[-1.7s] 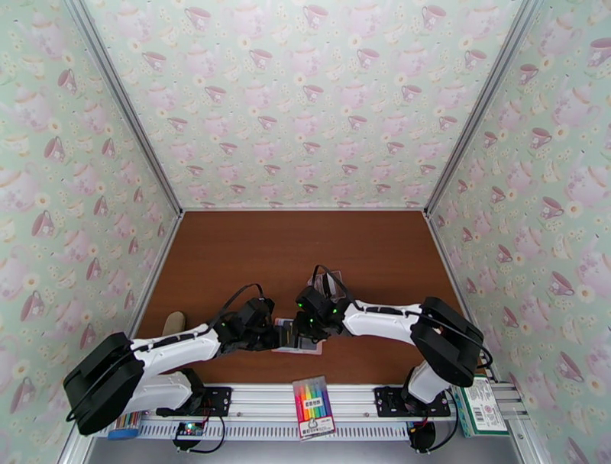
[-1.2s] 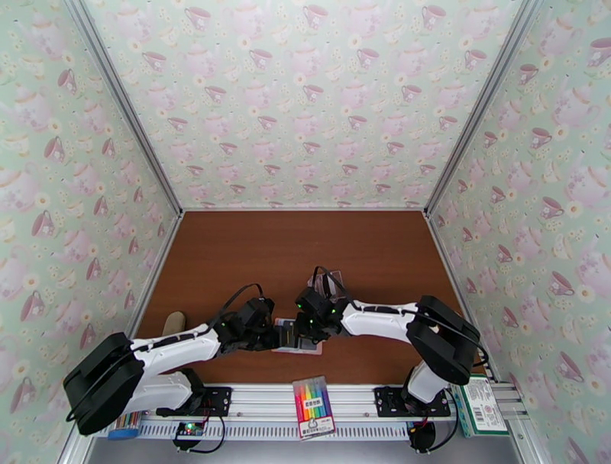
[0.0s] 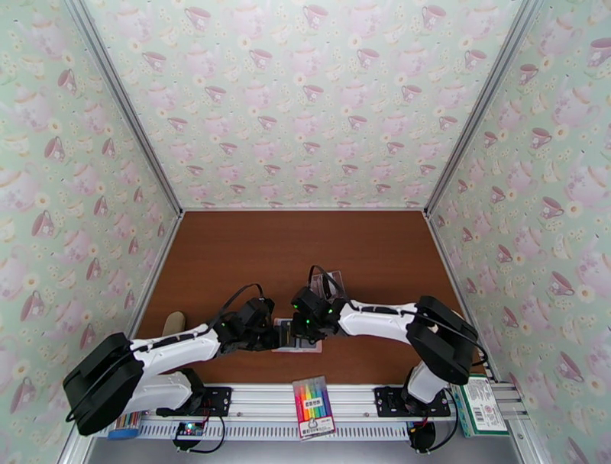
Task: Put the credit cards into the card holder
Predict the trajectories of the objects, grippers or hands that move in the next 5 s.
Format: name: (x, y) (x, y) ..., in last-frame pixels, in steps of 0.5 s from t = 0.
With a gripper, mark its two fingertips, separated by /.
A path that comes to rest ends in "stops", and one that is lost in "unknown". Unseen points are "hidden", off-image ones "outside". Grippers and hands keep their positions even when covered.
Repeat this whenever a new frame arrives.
black credit card: (287, 333) (286, 333) (285, 333) (284, 333) (284, 333) (285, 333) (288, 331) (301, 331) stops
left gripper: (284, 336)/(284, 336) (281, 337)/(281, 337) (280, 335)/(280, 336) (280, 335)/(280, 336) (282, 337)/(282, 337) (285, 338)/(285, 338) (288, 336)/(288, 336) (301, 335)/(301, 335) (309, 333)/(309, 333) (299, 331)/(299, 331) (292, 333)/(292, 333)
right gripper: (292, 332)/(296, 335) (292, 332)/(296, 335) (292, 332)/(295, 335) (291, 332)/(295, 335) (291, 332)/(295, 335) (291, 332)/(295, 335) (293, 331)/(297, 334) (308, 324)/(313, 327) (319, 323)/(324, 325) (323, 301)/(329, 304) (320, 288)/(326, 290)

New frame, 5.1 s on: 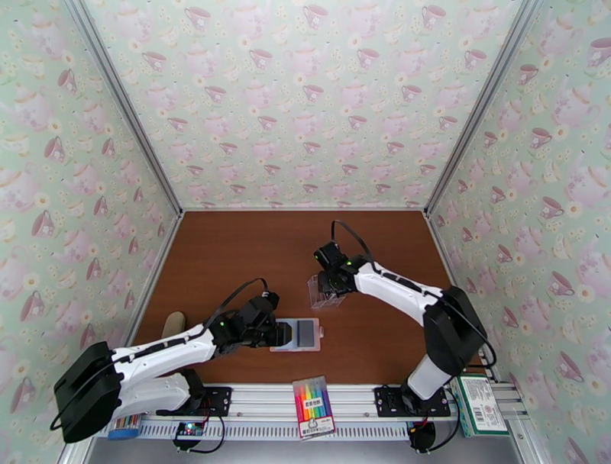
black credit card: hidden hidden (324, 285) (327, 285) (329, 285) (330, 285) (330, 285) (331, 285) (333, 285) stops
clear plastic card box: (327, 290) (327, 290) (327, 290) (329, 290) (332, 290) (333, 289) (333, 289) (334, 289) (336, 289) stops
right gripper: (319, 286)/(326, 287) (320, 288)/(327, 289) (321, 289)/(328, 290) (325, 289)/(331, 291) (328, 289)/(334, 291) (329, 289)/(335, 291) (329, 290)/(335, 291) (330, 290)/(336, 291) (332, 290)/(337, 291) (335, 290)/(340, 291) (338, 290)/(341, 291)

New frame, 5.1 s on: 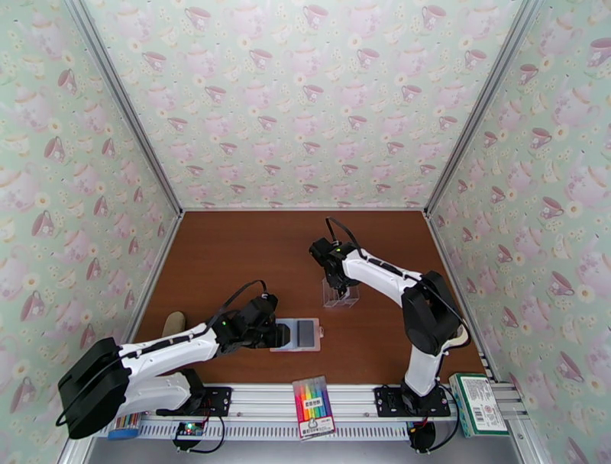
black credit card: (337, 285) (338, 284) (336, 280) (336, 277) (340, 282) (326, 296) (320, 301) (316, 303) (312, 305) (308, 308) (306, 309)
left gripper: (290, 334)/(290, 334) (290, 334)/(290, 334) (290, 334)/(290, 334) (290, 334)/(290, 334) (291, 331)/(291, 331) (297, 325)/(295, 328) (301, 319)/(298, 324) (304, 313)/(301, 319) stops
right gripper: (339, 290)/(342, 291) (340, 290)/(342, 290) (339, 285)/(341, 285) (338, 281)/(340, 282) (340, 284)/(341, 285) (329, 294)/(329, 295) (324, 298)/(324, 299) (322, 300)/(322, 301) (319, 303)/(319, 303) (315, 304)/(315, 304) (313, 306)/(313, 306)

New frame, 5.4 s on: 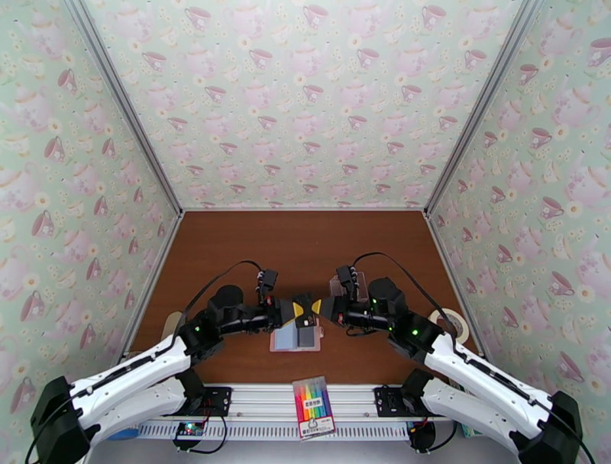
black credit card: (305, 310) (303, 313) (302, 315) (301, 317) (303, 318) (303, 321) (303, 326) stops
left gripper: (304, 310)/(302, 316) (302, 313)/(301, 317) (301, 316)/(301, 319) (301, 318)/(301, 319) (303, 318)/(302, 319) (300, 321)/(299, 323) (295, 325)/(293, 328) (289, 329)/(287, 332) (286, 332)/(284, 334) stops
right gripper: (311, 307)/(311, 307) (309, 310)/(310, 310) (308, 313)/(308, 313) (306, 314)/(307, 315) (306, 315)/(307, 316) (306, 318)/(306, 318) (305, 322)/(305, 322) (304, 327)/(304, 327) stops

